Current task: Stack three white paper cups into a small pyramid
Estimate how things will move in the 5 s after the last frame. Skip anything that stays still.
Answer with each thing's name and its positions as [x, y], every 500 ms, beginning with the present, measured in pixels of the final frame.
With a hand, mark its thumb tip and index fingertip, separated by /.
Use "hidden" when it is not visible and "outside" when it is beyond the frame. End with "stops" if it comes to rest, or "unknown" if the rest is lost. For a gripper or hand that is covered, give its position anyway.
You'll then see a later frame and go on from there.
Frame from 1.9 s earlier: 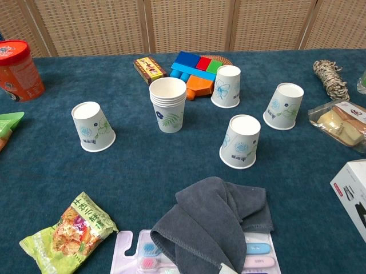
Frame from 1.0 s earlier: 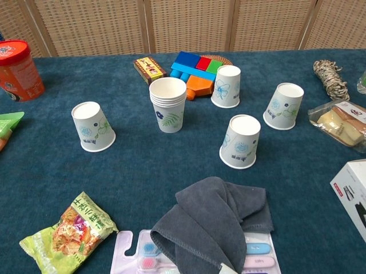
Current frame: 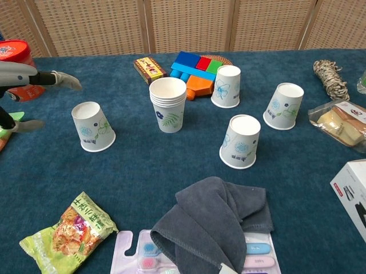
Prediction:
white floral paper cup: [93, 127] [93, 127] [93, 127] [92, 128] [97, 126] [117, 128] [152, 132] [179, 137] [196, 140] [202, 142] [203, 142]
left robot hand: [43, 123]/[81, 88] [83, 130]/[114, 98] [87, 129]/[115, 100] [86, 129]/[108, 111] [90, 126]/[112, 111] [108, 128]/[133, 114] [144, 133]/[169, 118] [172, 138]/[196, 125] [191, 142]/[214, 129] [198, 143]/[220, 131] [198, 143]/[221, 131]

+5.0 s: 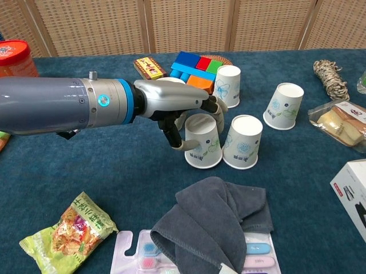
left robot hand: [198, 143]/[221, 131] [197, 143]/[220, 130] [196, 143]/[224, 123] [194, 136]/[227, 104] [183, 107]/[224, 66] [118, 63]/[175, 12] outside outside outside outside outside
right robot hand: outside outside outside outside outside outside outside [355, 83]/[332, 44] [328, 95]/[289, 58] [304, 102]/[268, 68] [295, 105]/[262, 76]

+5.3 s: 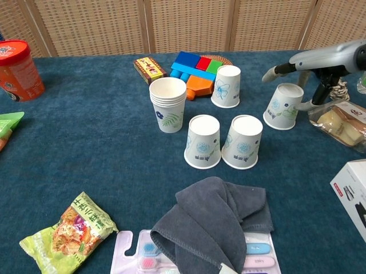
white floral paper cup: [284, 107] [285, 107] [290, 110] [292, 107] [291, 98] [290, 88] [281, 85] [266, 89] [251, 94] [238, 100] [230, 104]
right robot hand: [295, 107]/[263, 80] [292, 110]/[266, 95] [291, 109]/[274, 106] [294, 106]/[275, 102] [294, 97]/[273, 93] [293, 87]/[270, 84] [285, 84]/[260, 82] [271, 88]/[245, 86] [256, 92]/[230, 92] [241, 99]/[216, 99] [231, 103]/[208, 103]

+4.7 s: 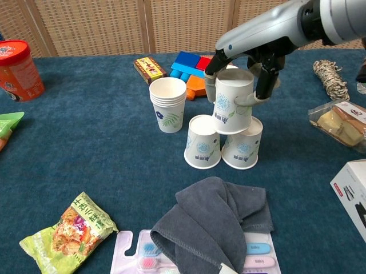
right robot hand: [236, 101]/[211, 101] [228, 104]/[205, 104] [233, 106]/[203, 100] [240, 106]/[201, 91] [249, 102]/[205, 82] [270, 91]/[225, 71] [302, 71]/[260, 48] [341, 46]/[313, 21] outside outside outside

